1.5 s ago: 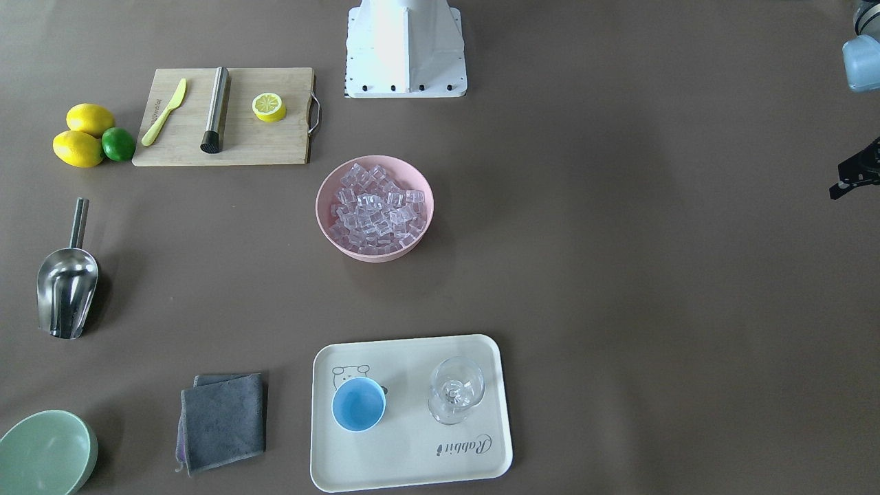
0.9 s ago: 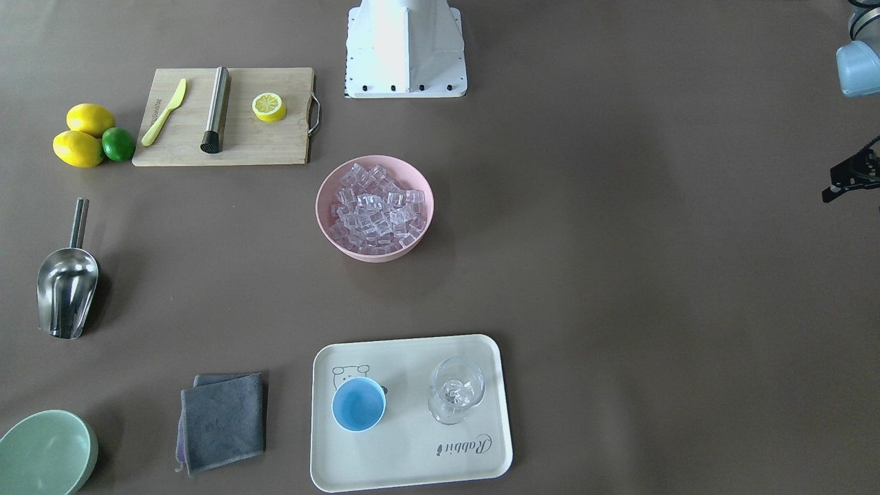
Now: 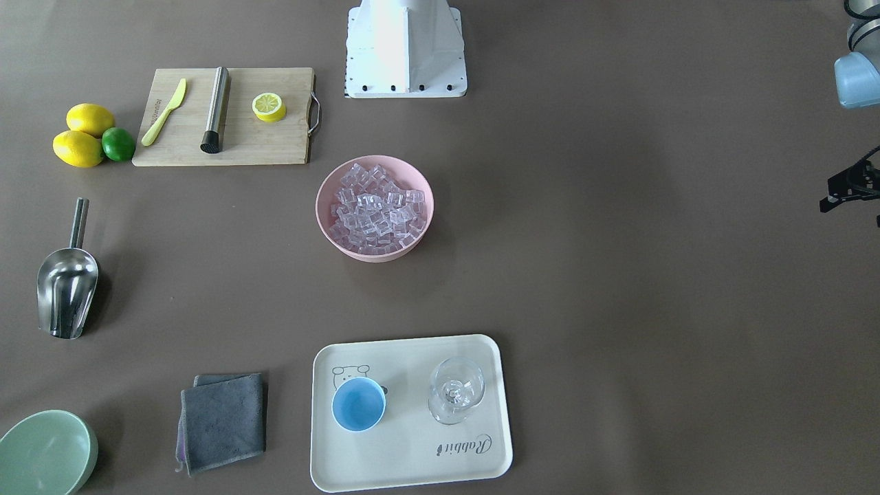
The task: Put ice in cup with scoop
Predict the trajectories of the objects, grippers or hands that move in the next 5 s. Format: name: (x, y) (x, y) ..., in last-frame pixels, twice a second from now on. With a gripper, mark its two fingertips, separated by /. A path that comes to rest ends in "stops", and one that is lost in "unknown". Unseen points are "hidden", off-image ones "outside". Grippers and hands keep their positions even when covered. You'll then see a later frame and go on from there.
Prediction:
metal scoop: (69, 281) (69, 281) (69, 281) (69, 281) (69, 281) (69, 281) (69, 279) (70, 277) (101, 258) (140, 235) (177, 209)
robot's left gripper: (870, 222)/(818, 207) (858, 217)/(803, 197) (737, 215)/(687, 184) (630, 200)/(594, 157) (547, 215)/(525, 175) (514, 232)/(503, 193) (481, 238)/(470, 196) (446, 248)/(439, 204) (441, 248)/(437, 204) stops
robot's right gripper: outside outside outside (33, 204)/outside (89, 223)/(40, 218) (107, 229)/(60, 225) (111, 228)/(80, 226) (99, 222)/(88, 222) (111, 198)/(99, 199) (142, 181)/(130, 185) (160, 155)/(148, 162)

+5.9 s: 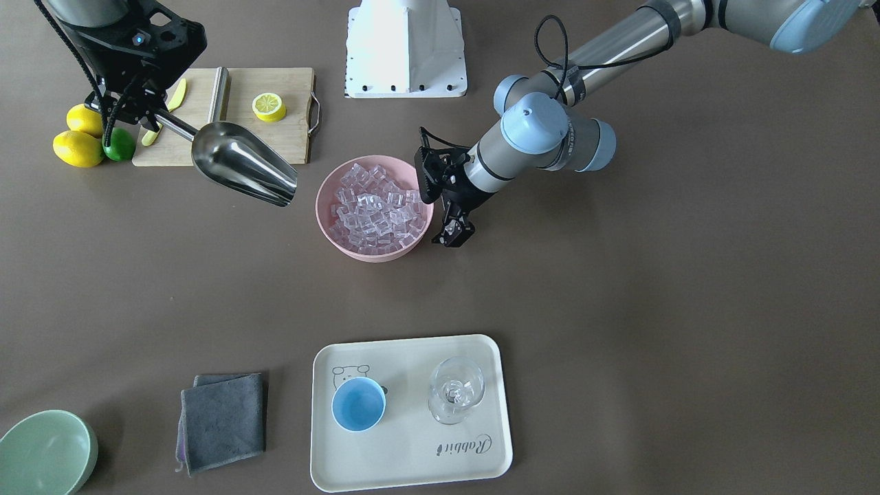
metal scoop: (234, 157) (257, 158) (280, 159) (293, 167) (304, 176) (316, 185) (323, 190) (331, 195) (338, 199) (343, 202) (347, 200)
clear ice cube: (399, 228) (399, 228) (399, 228) (399, 228) (399, 228) (399, 228) (401, 231) (404, 233) (407, 241) (411, 264) (406, 277)
clear ice cube: (396, 201) (396, 201) (396, 201) (396, 201) (397, 201) (397, 201) (401, 202) (405, 203) (410, 204) stops
robot's right gripper: (164, 118)/(156, 129) (175, 112)/(169, 123) (208, 120)/(205, 132) (228, 135)/(226, 146) (244, 141)/(243, 152) (257, 151)/(256, 162) (273, 165)/(273, 176) (272, 174)/(272, 184) (276, 185)/(275, 194) (279, 194)/(278, 203) (284, 193)/(282, 202)

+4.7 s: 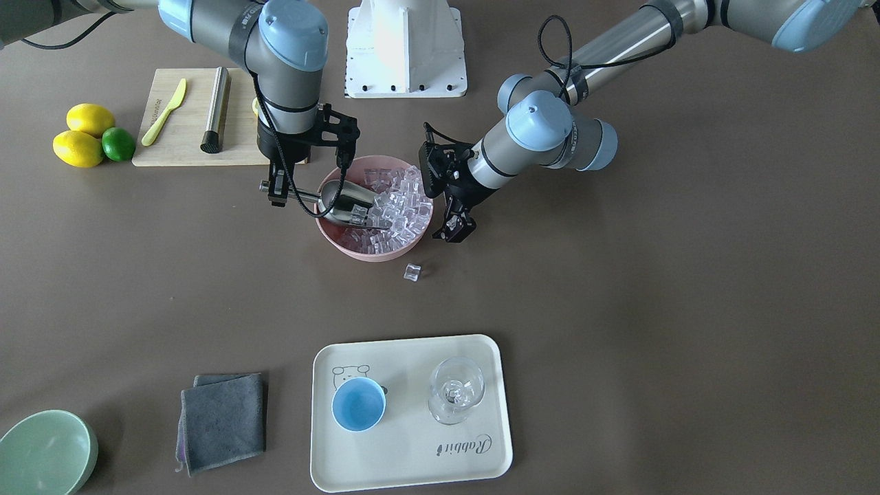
metal scoop: (345, 203) (348, 198) (351, 202) (355, 205) (360, 206) (364, 208) (348, 217) (330, 227) (314, 246) (308, 291) (301, 335)
clear ice cube: (410, 227) (405, 224) (407, 227) (412, 236) (418, 256) (424, 276) (419, 283) (413, 289) stops
clear ice cube: (403, 217) (399, 215) (401, 218) (405, 223) (412, 232) (419, 241) (443, 250) (467, 258) (485, 264) stops
clear ice cube: (417, 208) (414, 205) (415, 208) (418, 212) (422, 219) (426, 225) (435, 230) (444, 234) (451, 238) stops
robot's left gripper: (431, 239)/(424, 197) (431, 239)/(424, 197) (431, 239)/(423, 197) (431, 239)/(423, 197) (433, 239)/(425, 197) (432, 239)/(425, 196) (432, 238)/(425, 196) (431, 238)/(424, 196) (433, 236)/(426, 194) (451, 229)/(443, 186) (459, 227)/(448, 184)
robot's right gripper: (280, 195)/(279, 204) (286, 192)/(284, 201) (290, 191)/(288, 200) (294, 196)/(291, 205) (303, 194)/(300, 204) (302, 194)/(298, 204) (298, 193)/(293, 202) (289, 184)/(282, 193) (260, 200)/(250, 208) (232, 236)/(221, 244) (250, 276)/(238, 285)

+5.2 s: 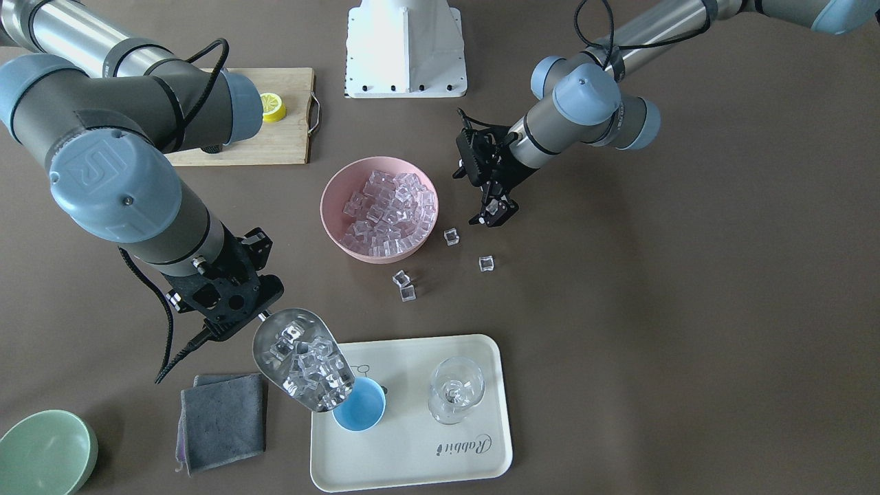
metal scoop: (298, 353) (301, 365) (300, 370) (295, 367) (291, 360) (244, 343) (145, 317) (59, 290) (12, 269) stops
robot's left gripper: (468, 224)/(452, 182) (515, 212)/(481, 176) (641, 230)/(590, 210) (804, 237)/(739, 230) outside/(870, 203) outside outside outside outside stops
robot's right gripper: (252, 282)/(240, 291) (247, 296)/(235, 306) (247, 292)/(235, 303) (239, 289)/(227, 299) (233, 287)/(220, 297) (210, 262)/(198, 272) (127, 233)/(113, 239) (71, 212)/(57, 214) (28, 195)/(15, 196) (17, 204)/(5, 205) (15, 209)/(3, 210)

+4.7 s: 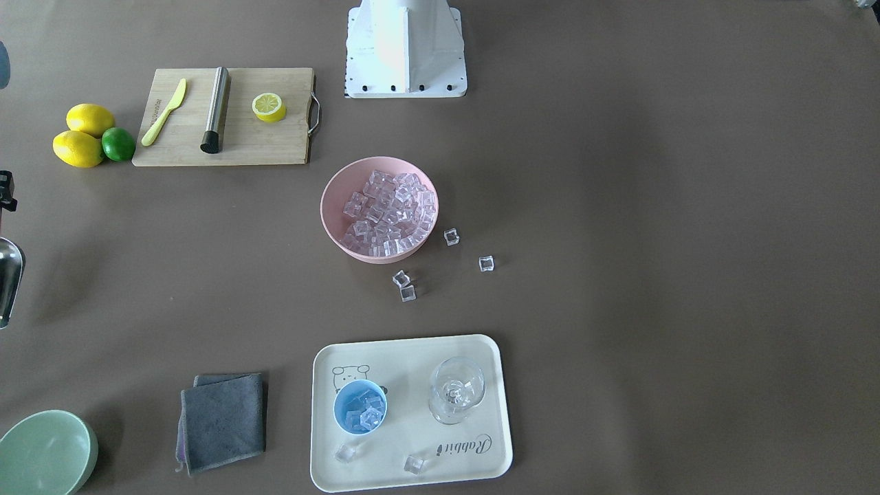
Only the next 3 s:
robot's right gripper: (16, 206)/(3, 207) (18, 210)/(0, 211) (27, 202)/outside outside outside outside outside

